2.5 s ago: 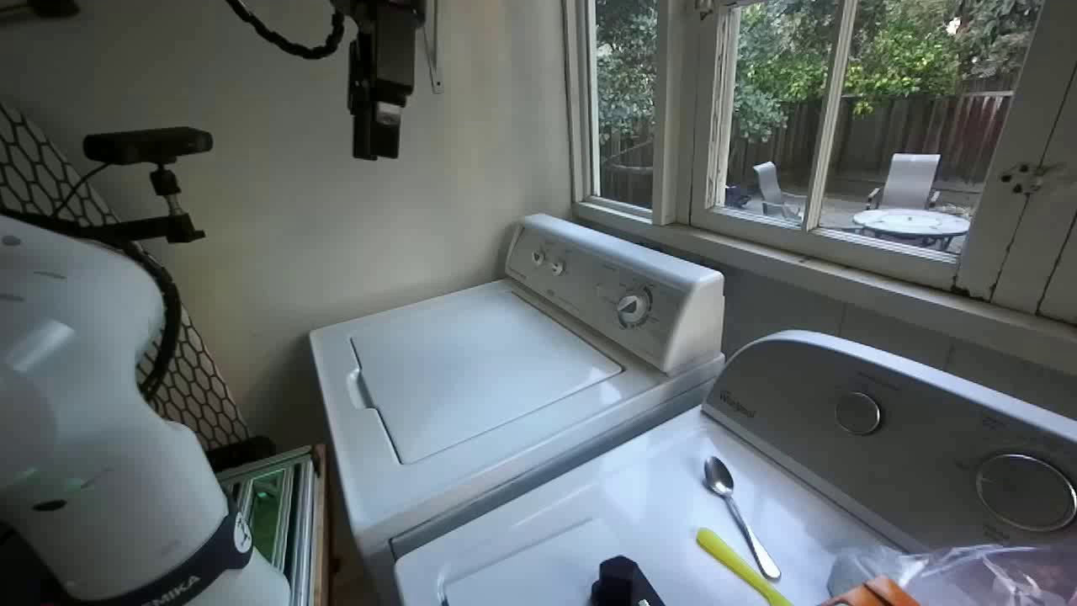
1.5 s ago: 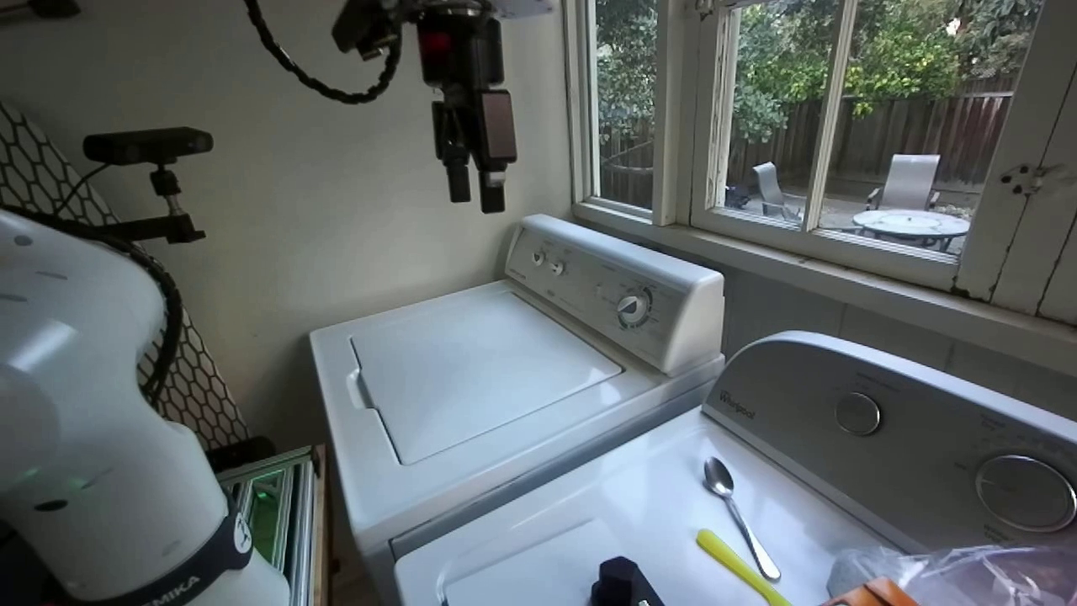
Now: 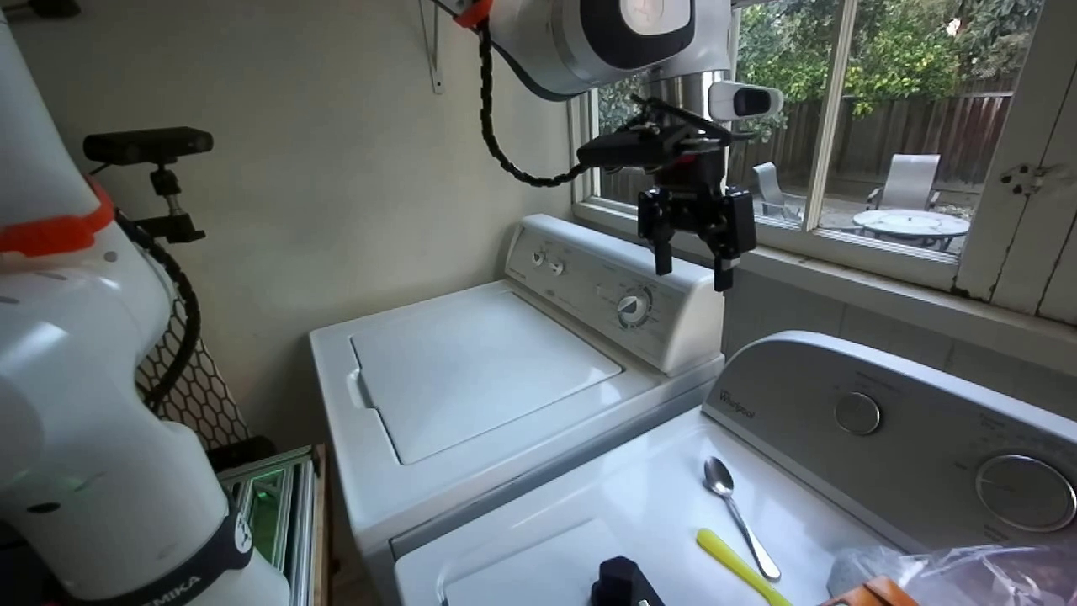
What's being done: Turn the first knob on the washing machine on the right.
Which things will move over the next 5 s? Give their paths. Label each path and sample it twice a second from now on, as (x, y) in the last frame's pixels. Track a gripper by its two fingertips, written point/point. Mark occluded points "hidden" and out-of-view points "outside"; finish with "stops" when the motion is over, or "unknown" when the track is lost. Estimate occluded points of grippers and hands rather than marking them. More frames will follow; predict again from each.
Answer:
gripper: (723, 290)/(667, 276) (785, 324)/(722, 309) (815, 343)/(749, 326) (821, 360)/(754, 342) (860, 385)/(790, 364) (893, 393)/(819, 371) (909, 426)/(832, 400) (894, 447)/(820, 416) (884, 441)/(824, 412) (871, 437)/(833, 418) (877, 434)/(834, 420)

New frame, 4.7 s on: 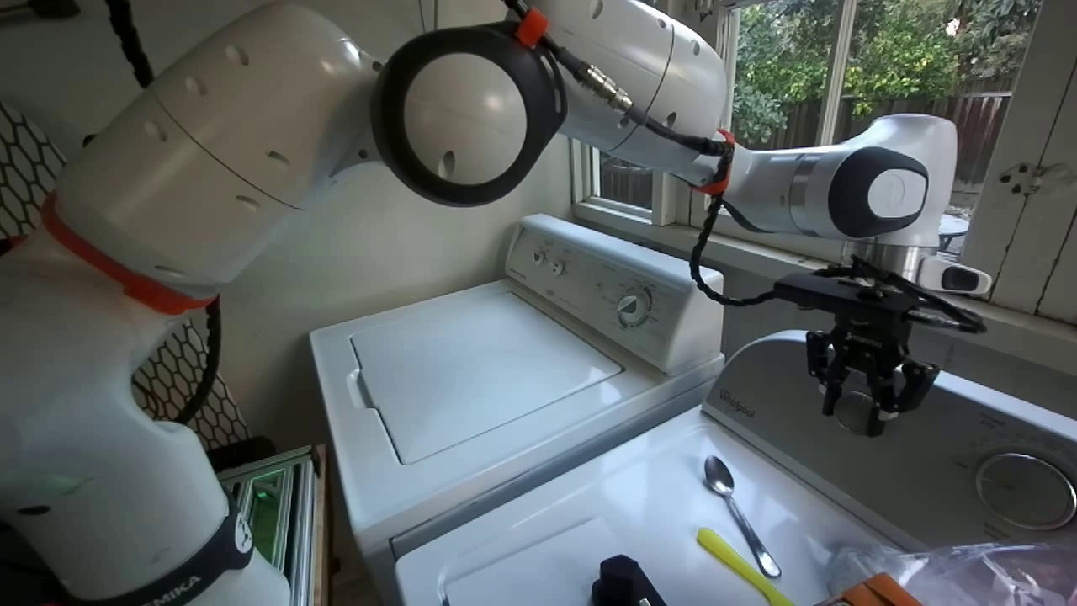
gripper: (873, 437)/(834, 418) (879, 432)/(835, 422) (882, 428)/(837, 425) (883, 422)/(839, 427) (883, 415)/(842, 429) (880, 409)/(845, 430) (875, 402)/(845, 429) (817, 311)/(783, 360) (797, 263)/(759, 309) (881, 320)/(820, 370) (874, 304)/(794, 353)

